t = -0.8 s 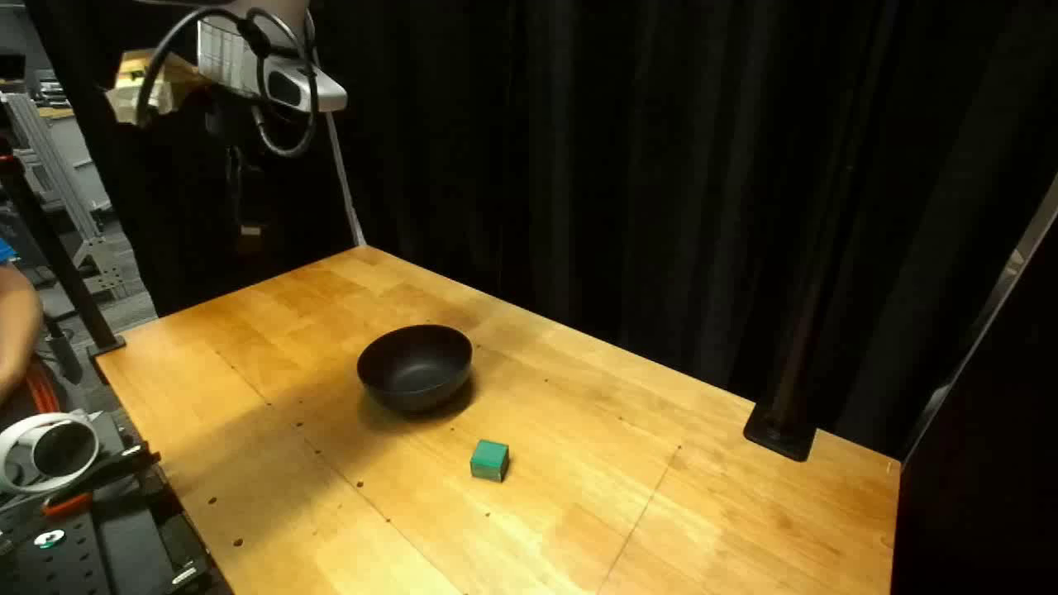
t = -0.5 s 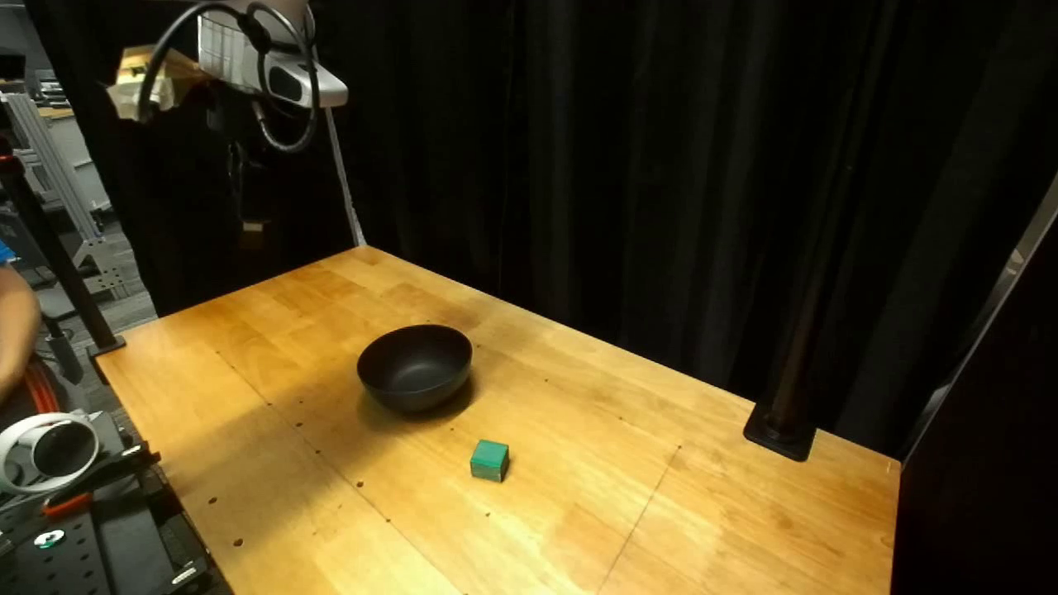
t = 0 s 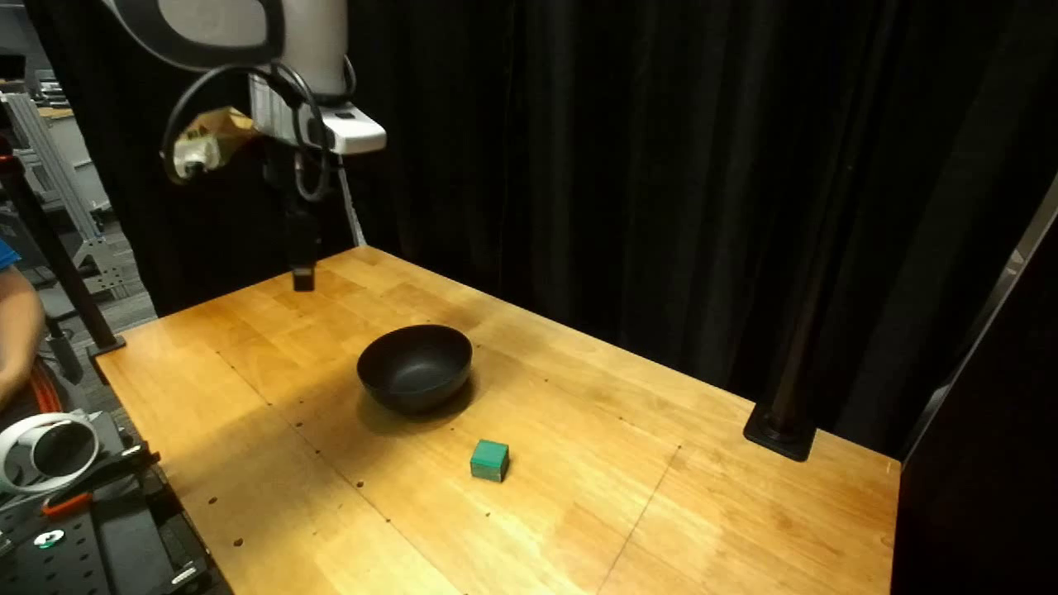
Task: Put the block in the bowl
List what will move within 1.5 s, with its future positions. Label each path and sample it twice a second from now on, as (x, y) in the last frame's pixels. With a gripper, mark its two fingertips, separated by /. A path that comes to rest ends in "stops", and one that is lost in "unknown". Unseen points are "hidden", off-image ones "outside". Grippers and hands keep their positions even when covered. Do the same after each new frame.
gripper: (307, 291)/(308, 258) (420, 432)/(435, 387) (468, 498)/(501, 455) (479, 477)/(500, 461)

